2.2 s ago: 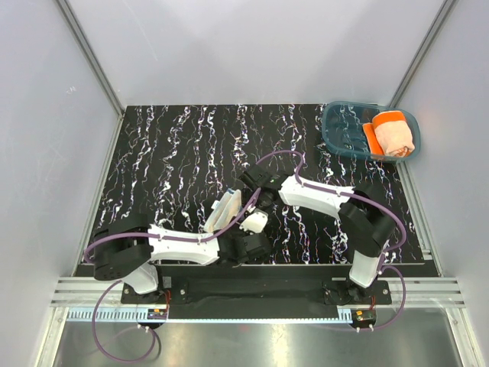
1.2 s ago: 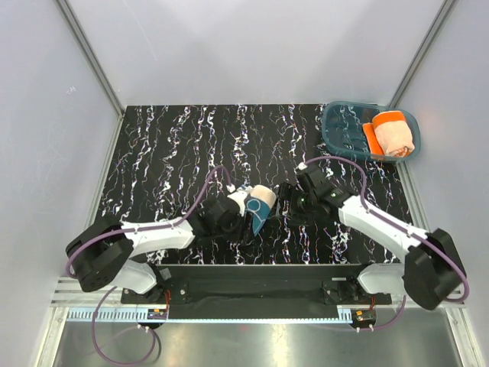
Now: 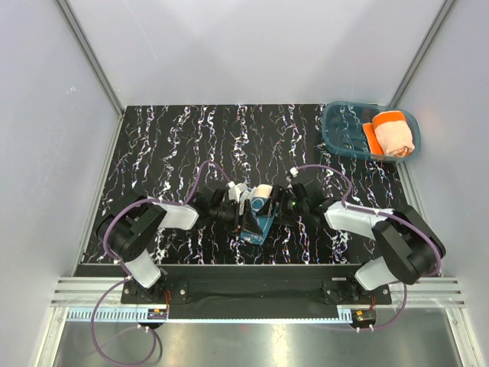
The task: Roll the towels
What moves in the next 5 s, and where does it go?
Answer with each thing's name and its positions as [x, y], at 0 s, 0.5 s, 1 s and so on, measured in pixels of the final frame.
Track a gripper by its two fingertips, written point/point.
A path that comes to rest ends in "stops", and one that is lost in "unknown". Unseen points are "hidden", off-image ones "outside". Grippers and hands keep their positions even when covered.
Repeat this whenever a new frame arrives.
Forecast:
teal and cream towel: [257, 214] [255, 214] [254, 214] [251, 213] [251, 213] [255, 210] [258, 204] [251, 200] [245, 198] [241, 197] [252, 186]
robot's left gripper: [254, 236]/[263, 234] [239, 227]/[255, 228] [236, 223]/[256, 231] [240, 227]/[259, 239] [242, 229]/[258, 239] [246, 225]/[261, 233] [247, 222]/[262, 227] [243, 221]/[254, 218] [240, 222]/[248, 216] [238, 222]/[245, 214] [237, 222]/[244, 213]
robot's right gripper: [258, 214]/[271, 220] [260, 216]/[266, 218] [255, 217]/[261, 219] [254, 218]/[260, 219] [255, 218]/[261, 220] [257, 214]/[279, 217] [277, 185]/[301, 192] [260, 201]/[279, 208] [246, 199]/[262, 203] [237, 198]/[249, 201] [236, 201]/[239, 202]

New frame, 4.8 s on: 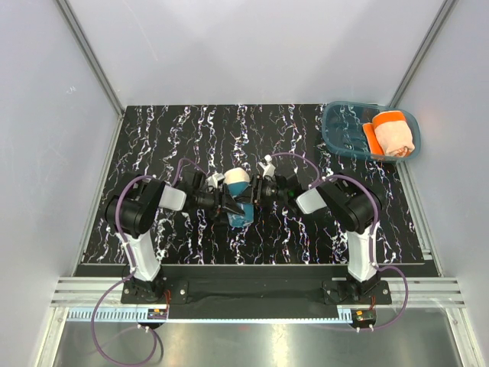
teal and cream towel: [239, 197] [278, 162] [317, 126] [348, 100] [346, 117] [345, 128] stops
robot's left gripper: [238, 222]/[244, 214] [224, 220]/[239, 210] [198, 207]/[219, 205] [195, 208]/[217, 208] [196, 210]/[218, 209] [196, 211]/[218, 210] [196, 211]/[218, 210] [196, 211]/[218, 210] [194, 207]/[216, 208] [171, 194]/[196, 193] [144, 185]/[172, 182]
robot's right gripper: [234, 201]/[240, 202] [238, 197]/[241, 198] [277, 127]/[280, 129] [346, 103]/[349, 106] [344, 124]/[347, 127] [341, 132]/[345, 138] [344, 129]/[356, 143] [352, 118]/[366, 133] [314, 140]/[333, 147] [326, 166]/[345, 174] [327, 171]/[345, 180]

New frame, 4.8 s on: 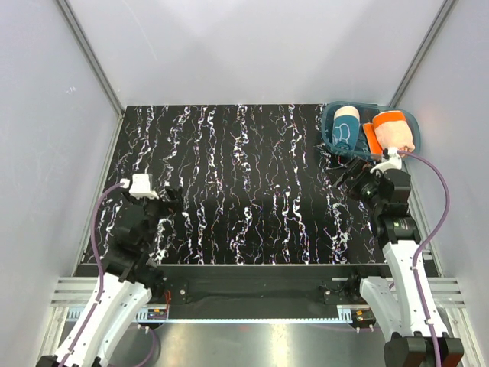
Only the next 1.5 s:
robot's left gripper: [152, 187]/[180, 186] [136, 192]/[163, 186] [142, 192]/[168, 189] [138, 182]/[164, 177]
robot's right gripper: [327, 171]/[346, 180] [322, 179]/[339, 188] [323, 179]/[341, 189] [325, 180]/[344, 192]

